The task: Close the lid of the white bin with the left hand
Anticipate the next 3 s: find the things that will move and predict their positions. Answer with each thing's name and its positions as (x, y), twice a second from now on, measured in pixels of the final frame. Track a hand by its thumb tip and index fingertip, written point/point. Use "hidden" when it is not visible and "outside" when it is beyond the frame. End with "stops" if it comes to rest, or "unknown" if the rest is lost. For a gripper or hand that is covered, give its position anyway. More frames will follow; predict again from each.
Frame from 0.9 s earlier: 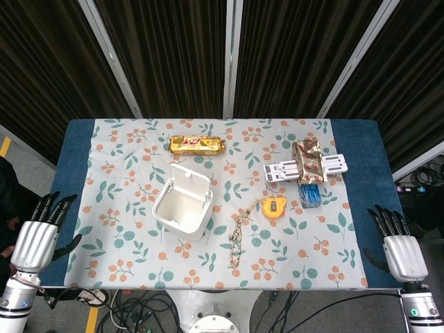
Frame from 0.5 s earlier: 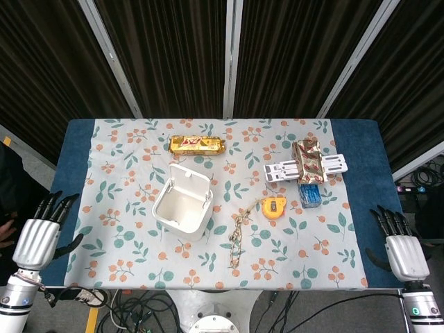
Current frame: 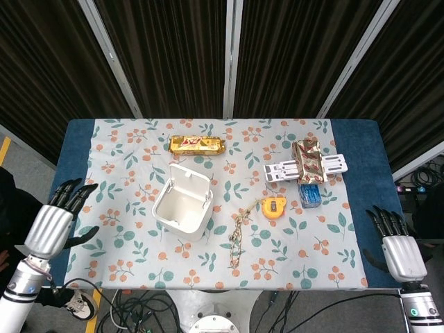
left robot hand: (98, 227)/(97, 185) (154, 207)/(170, 165) (180, 200)/(203, 162) (175, 208)/(200, 173) (165, 230)/(191, 194) (160, 240)/(184, 204) (159, 245)/(181, 209)

